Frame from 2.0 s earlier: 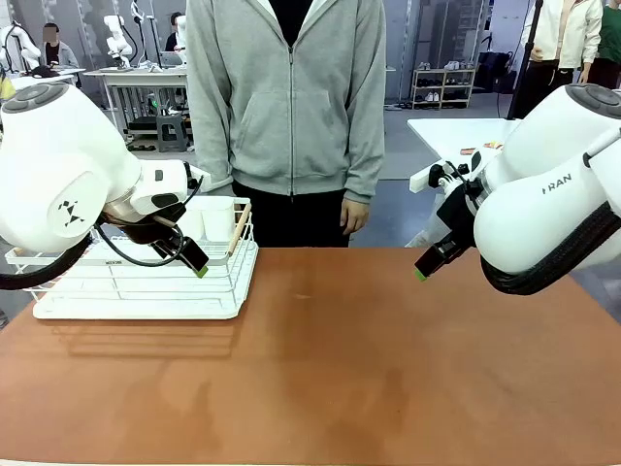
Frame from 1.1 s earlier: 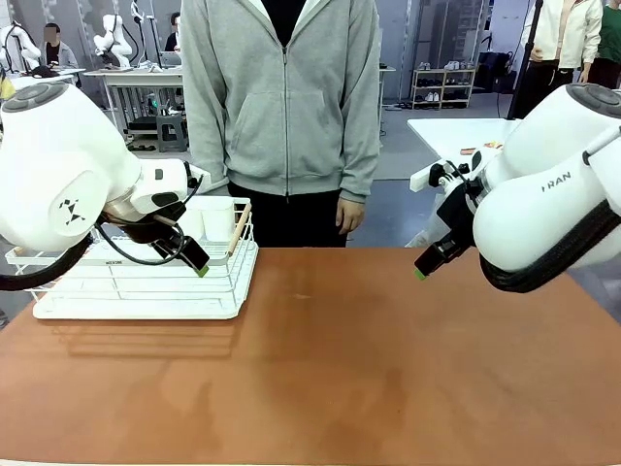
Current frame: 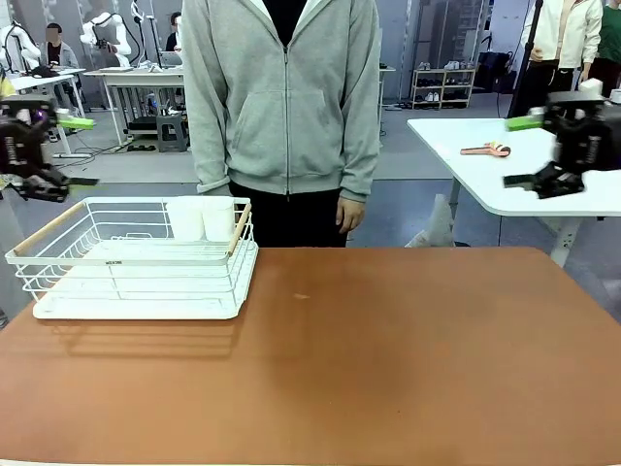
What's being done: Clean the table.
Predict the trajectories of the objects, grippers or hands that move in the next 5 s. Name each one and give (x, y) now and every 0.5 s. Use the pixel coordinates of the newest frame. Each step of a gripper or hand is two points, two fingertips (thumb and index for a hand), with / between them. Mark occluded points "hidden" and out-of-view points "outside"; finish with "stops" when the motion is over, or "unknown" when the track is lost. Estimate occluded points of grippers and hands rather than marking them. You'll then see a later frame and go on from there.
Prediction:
pink-handled lint roller: (489, 149) (489, 149) (489, 149) (489, 149) (489, 149) (489, 149) (489, 149) (477, 149) (448, 147) (418, 145) (409, 149)
hand on the left: outside outside outside outside outside (281, 217)/(277, 227) (335, 211)/(333, 220) (338, 210)/(336, 218) outside outside outside
hand on the right: (338, 223)/(341, 233) (335, 221)/(338, 230) (341, 216)/(344, 225) (358, 208)/(362, 217) (376, 199)/(380, 209) (418, 172)/(426, 177) (468, 142)/(481, 142) (464, 146)/(473, 149) (444, 143)/(444, 151) (423, 141)/(416, 152) (420, 144)/(407, 159)
robot's left gripper: (91, 130)/(98, 184) outside outside outside stops
robot's right gripper: (504, 182)/(509, 129) (601, 209)/(614, 154) outside outside stops

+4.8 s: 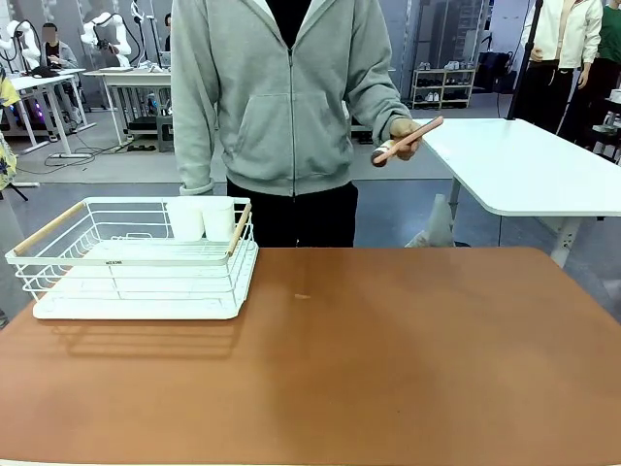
pink-handled lint roller: (401, 144) (420, 158) (440, 173) (459, 187) (456, 186) (454, 185) (454, 185) (457, 185) stops
hand on the left: outside outside outside (275, 225)/(269, 235) (270, 226)/(264, 236) (266, 227)/(260, 237) stops
hand on the right: (411, 139)/(399, 153) (432, 152)/(419, 167) (453, 165)/(440, 181) (475, 178)/(460, 195) (470, 177)/(456, 194) stops
robot's right gripper: outside outside outside outside outside (605, 197)/(587, 141) (554, 190)/(536, 138) (506, 191)/(491, 139) (495, 204)/(479, 154) (489, 201)/(477, 158) (481, 191)/(475, 172)

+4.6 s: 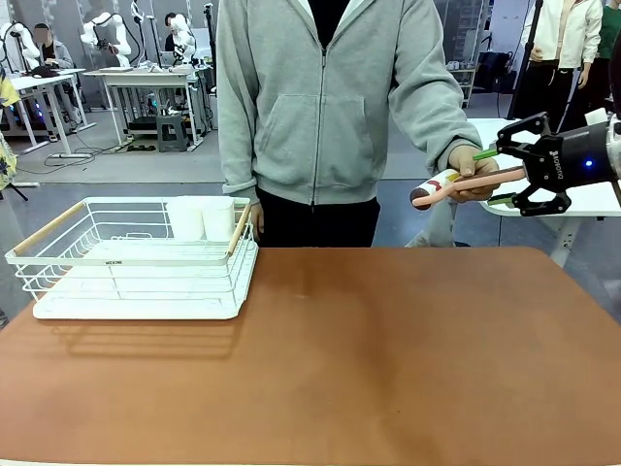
white wire dish rack: (140, 259) (140, 259) (140, 259) (140, 259) (140, 259) (140, 259) (140, 259) (141, 257) (158, 237) (227, 184) (284, 163)
hand on the left: (263, 231)/(257, 241) (262, 231)/(256, 241) (261, 231)/(255, 241) (245, 229)/(239, 238) (219, 224)/(212, 235) (193, 220)/(186, 231) (124, 229)/(113, 240) (100, 228)/(87, 250) (116, 212)/(105, 233) (165, 165)/(156, 186) (212, 142)/(205, 166)
hand on the right: (468, 176)/(453, 195) (466, 175)/(454, 196) (464, 175)/(454, 197) (431, 187)/(425, 206) (379, 207)/(376, 222) (327, 228)/(328, 238) (273, 230)/(276, 244) (248, 226)/(258, 255) (263, 207)/(274, 236) (320, 172)/(332, 197) (362, 152)/(371, 175)
robot's right gripper: (487, 199)/(476, 160) (479, 188)/(475, 175) stops

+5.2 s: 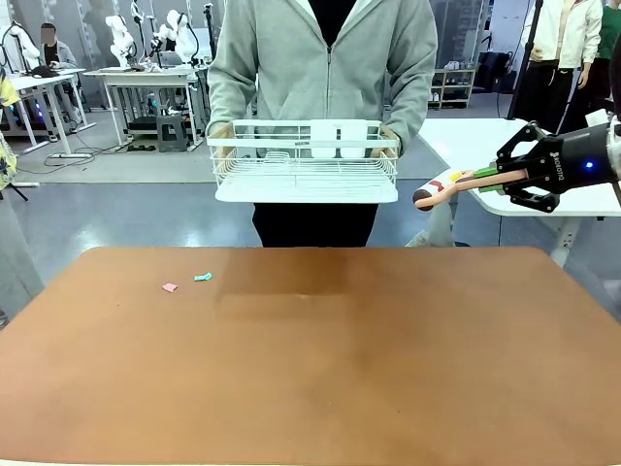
white wire dish rack: (305, 162) (303, 161) (282, 162) (291, 161) (300, 160) (305, 161) stops
pink-handled lint roller: (460, 186) (443, 183) (343, 197) (328, 205) (312, 214) (285, 238) (268, 258) (269, 266) (259, 269) (197, 273) (166, 273)
turquoise paper scrap: (203, 277) (203, 277) (203, 277) (203, 277) (203, 277) (203, 277) (203, 277) (203, 277) (203, 277) (187, 267) hidden
hand on the left: (231, 139)/(223, 165) (228, 135)/(222, 161) (216, 139)/(208, 165) (227, 136)/(218, 163) (237, 133)/(229, 161) (241, 133)/(233, 162) (244, 134)/(235, 162) (245, 133)/(236, 161) (244, 133)/(235, 162) (242, 132)/(233, 161) (239, 131)/(231, 159)
hand on the right: (376, 149)/(382, 170) (368, 149)/(377, 165) (346, 146)/(353, 168) (357, 143)/(363, 165) (367, 139)/(373, 163) outside outside outside outside outside (372, 149)/(379, 162)
robot's right gripper: (480, 187)/(477, 176) (464, 182)/(460, 172) (356, 191)/(351, 184) (328, 205)/(322, 198) (327, 207)/(321, 200) (291, 237)/(284, 230) (285, 254)/(278, 248) (286, 262)/(280, 256) (276, 263)/(270, 257) (208, 269)/(201, 263) (176, 269)/(168, 263)

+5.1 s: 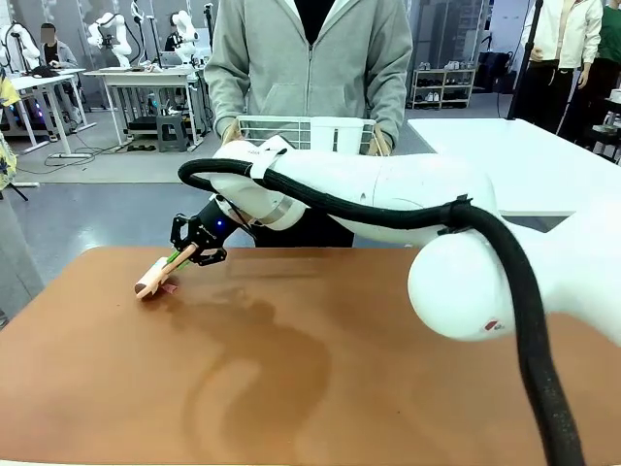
white wire dish rack: (306, 164) (304, 165) (304, 165) (305, 164) (307, 163) (309, 162) (311, 161) (314, 161) (310, 172) (298, 198) (286, 224)
pink-handled lint roller: (162, 273) (180, 272) (212, 225) (283, 194) (378, 195) (473, 195) (520, 238) (521, 250) stops
pink paper scrap: (170, 287) hidden (205, 205) (260, 209) (352, 215) (444, 222) (488, 264) stops
hand on the left: (239, 131)/(230, 159) (237, 132)/(228, 160) (235, 132)/(227, 160) (237, 133)/(228, 160) (239, 134)/(230, 161) (242, 135)/(233, 163) (245, 135)/(236, 163) (248, 135)/(238, 163) (243, 143)/(233, 171) (227, 166)/(216, 189) (212, 189)/(200, 208)
hand on the right: (372, 149)/(379, 162) (371, 143)/(377, 163) (369, 147)/(377, 164) (369, 151)/(378, 166) (372, 148)/(380, 166) (375, 145)/(382, 165) (379, 144)/(385, 165) (382, 145)/(388, 165) (381, 153)/(388, 173) (375, 170)/(382, 192) (370, 187)/(376, 212)
robot's right gripper: (176, 269)/(168, 263) (190, 267)/(183, 262) (224, 229)/(216, 223) (294, 149)/(284, 144) (414, 105)/(403, 104) (506, 136)/(494, 135) (550, 256)/(537, 254) (546, 225)/(533, 222) stops

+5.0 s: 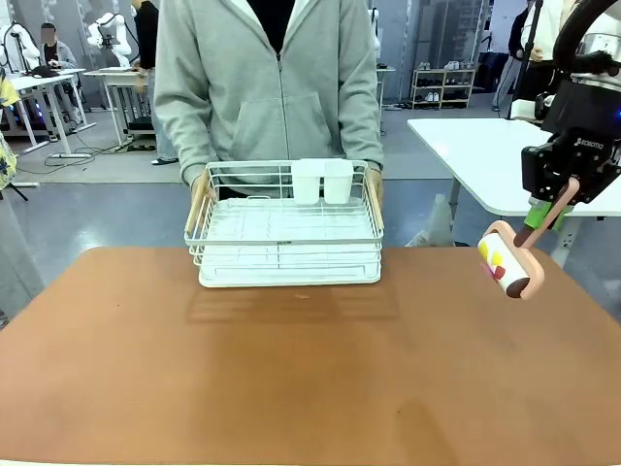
white wire dish rack: (286, 224) (288, 241) (290, 258) (292, 271) stops
pink-handled lint roller: (520, 246) (520, 246) (520, 246) (520, 246) (520, 246) (520, 246) (526, 243) (534, 239) (541, 236) (528, 252) (520, 261)
turquoise paper scrap: hidden hidden hidden hidden hidden hidden hidden hidden (559, 249) (544, 267) (536, 278)
hand on the left: (212, 189)/(200, 208) (212, 197)/(200, 216) (212, 205)/(199, 224) (215, 211)/(203, 230) (235, 211)/(224, 226) (254, 212)/(244, 221) (252, 214)/(242, 223) (244, 216)/(235, 227) (236, 218)/(227, 230) stops
hand on the right: (370, 187)/(376, 212) (374, 195)/(383, 218) (379, 203)/(389, 224) (381, 209)/(392, 228) (376, 210)/(383, 225) (371, 211)/(374, 222) (361, 212)/(363, 223) (349, 214)/(352, 225) (338, 216)/(341, 227) stops
robot's right gripper: (546, 227)/(534, 225) (546, 227)/(534, 225) (546, 227)/(534, 225) (546, 227)/(534, 225) (546, 227)/(534, 225) (546, 227)/(534, 225) (546, 227)/(534, 225) (550, 223)/(536, 219) (553, 222)/(543, 215) (549, 227)/(545, 219) (522, 258)/(518, 250)

